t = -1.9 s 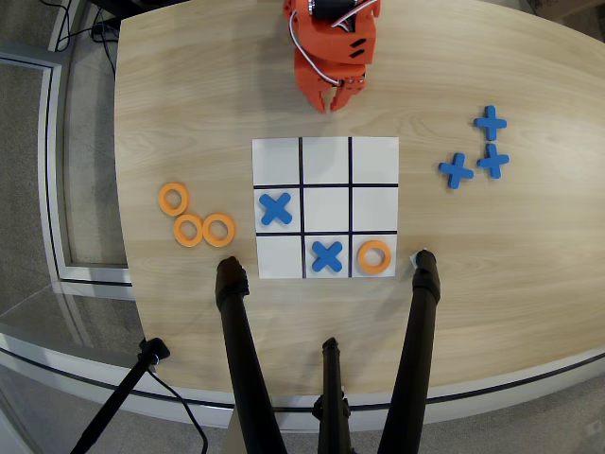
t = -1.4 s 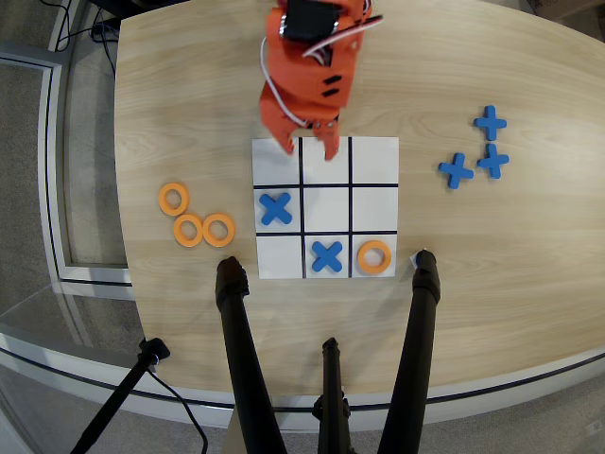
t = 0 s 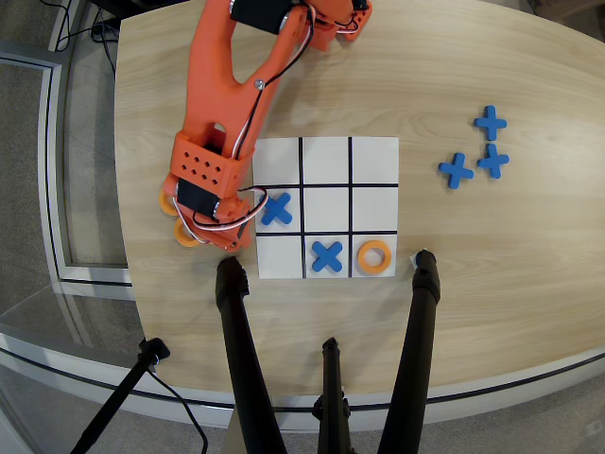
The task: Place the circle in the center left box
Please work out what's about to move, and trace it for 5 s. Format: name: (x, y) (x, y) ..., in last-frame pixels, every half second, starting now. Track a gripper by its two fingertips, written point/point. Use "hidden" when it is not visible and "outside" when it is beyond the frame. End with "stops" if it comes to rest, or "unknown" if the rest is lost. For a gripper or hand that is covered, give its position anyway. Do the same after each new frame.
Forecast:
orange ring: hidden hidden hidden hidden (267, 240) (363, 191) (387, 191) (383, 204) (375, 210) stops
gripper: (223, 229)/(248, 243) (226, 224)/(249, 238) (228, 224)/(235, 229) (241, 222)/(244, 225) (270, 248)/(274, 250) (389, 186)/(394, 186) (405, 188)/(409, 188) (396, 203)/(400, 203) (388, 209)/(392, 210) (386, 210)/(393, 211) (387, 219)/(412, 221)

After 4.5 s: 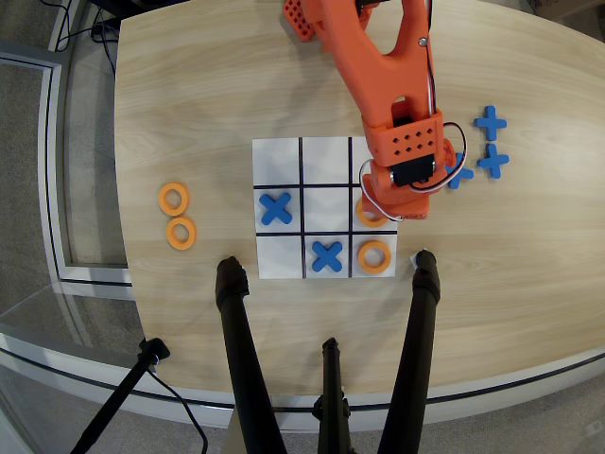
gripper: (386, 210)/(393, 211) (387, 219)/(412, 221) (352, 141)/(381, 141) (335, 132)/(358, 132) (332, 112)/(332, 112) (330, 111)/(330, 111) (330, 111)/(330, 111) (330, 111)/(330, 111) (330, 111)/(330, 111) (330, 111)/(330, 111) (287, 103)/(287, 103)

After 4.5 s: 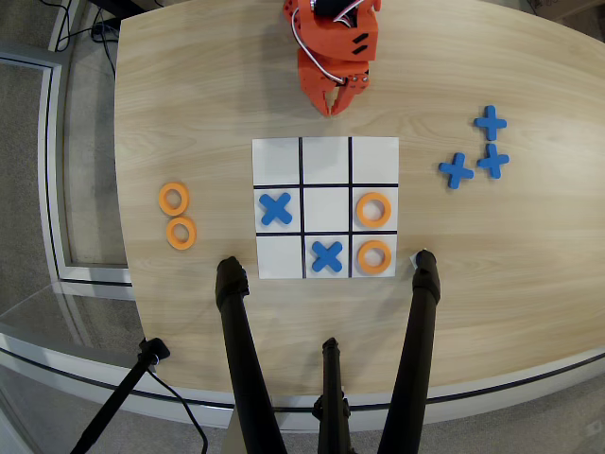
gripper: (330, 111)/(330, 111) (287, 103)/(287, 103) (239, 10)/(239, 10) (237, 19)/(236, 19) stops

